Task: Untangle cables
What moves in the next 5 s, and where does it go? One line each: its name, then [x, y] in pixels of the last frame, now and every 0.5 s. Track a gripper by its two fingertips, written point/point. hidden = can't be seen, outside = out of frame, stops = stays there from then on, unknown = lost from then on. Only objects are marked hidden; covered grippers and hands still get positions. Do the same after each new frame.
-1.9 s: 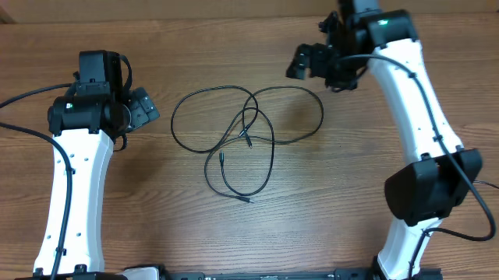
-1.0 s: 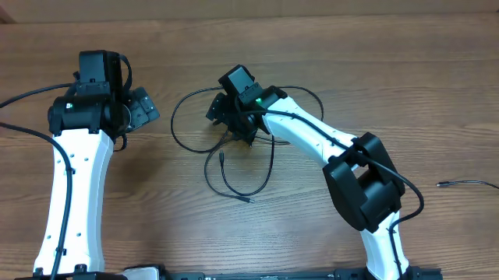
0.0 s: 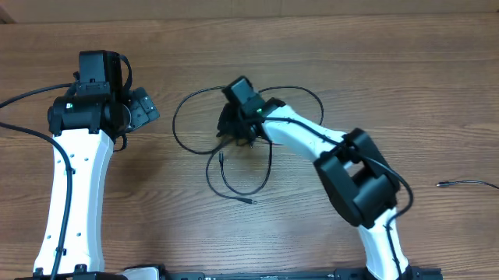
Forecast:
black cable with silver plugs: [225, 137] [303, 109] [386, 127] [476, 214] [425, 144] [454, 157] [458, 155] [455, 152] [452, 147] [455, 144] [462, 160]
black USB cable with black plugs: [265, 138] [272, 140] [276, 139] [274, 135] stops
thin black cable with small plug: [469, 184] hidden hidden [469, 184] [469, 184] [469, 186] [469, 187] [469, 187] [469, 187] [469, 190] [469, 196]
robot's right gripper: [227, 125]/[227, 125] [324, 11]/[324, 11] outside outside outside outside outside [463, 55]/[479, 80] [477, 35]/[476, 70] outside/[497, 110] [475, 111]/[478, 154]

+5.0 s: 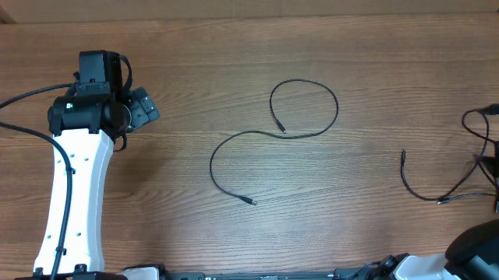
black cable with silver plugs: [462, 160] [452, 153] [431, 150] [380, 159] stops
black USB cable with black plugs: [274, 135] [274, 135] [274, 135] [274, 135] [274, 135] [274, 135] [274, 135] [274, 135] [275, 134] [281, 123] [338, 109]
robot's right gripper: [475, 111]/[478, 154] [494, 52]/[462, 85] [488, 72]/[461, 114] [497, 46]/[467, 85] [353, 58]/[370, 92] [289, 99]/[323, 102] [268, 135]/[290, 116] [262, 140]/[280, 118] [265, 131]/[268, 127] [281, 96]/[281, 96] outside

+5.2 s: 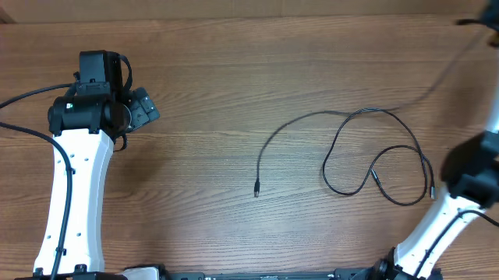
black USB cable with black plugs: [374, 105] [381, 113] [386, 119] [386, 119] [386, 119] [386, 119] [386, 118] [419, 91] [451, 83] [463, 88] [463, 89]
robot's right gripper: outside outside [497, 51]/outside [370, 63]/[398, 89] [307, 98]/[342, 116] [273, 135]/[306, 147] [288, 143]/[289, 144] [347, 70]/[347, 70] outside outside [453, 40]/[489, 66]

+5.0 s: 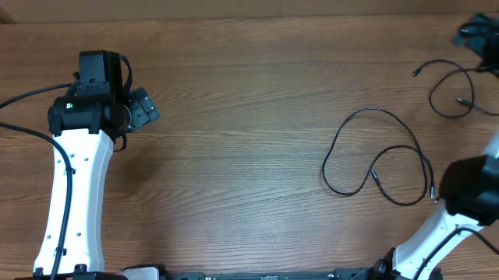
robot's left gripper: [106, 132]/[145, 110] [106, 132]/[145, 110] [106, 132]/[145, 110] [105, 130]/[144, 108] [114, 104]/[157, 93] [117, 146]/[160, 142] [132, 166]/[172, 161] stops
robot's right gripper: [453, 40]/[489, 66] [353, 61]/[395, 72] [346, 61]/[388, 71] [346, 61]/[388, 71] [346, 61]/[388, 71] [346, 60]/[388, 71] [346, 60]/[388, 70] [346, 60]/[388, 70] [346, 60]/[388, 70] [345, 54]/[387, 64] [341, 68]/[378, 80]

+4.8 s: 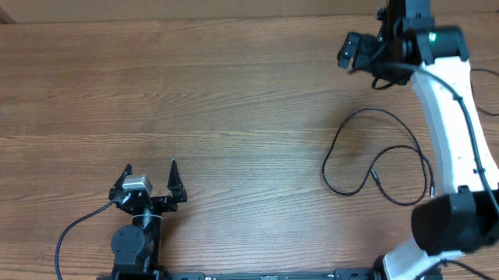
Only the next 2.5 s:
robot's right gripper: [341, 58]/[380, 70] [345, 81]/[381, 91] [351, 127]/[386, 130] [352, 150]/[386, 150] [350, 159]/[390, 154] [349, 160]/[391, 153]

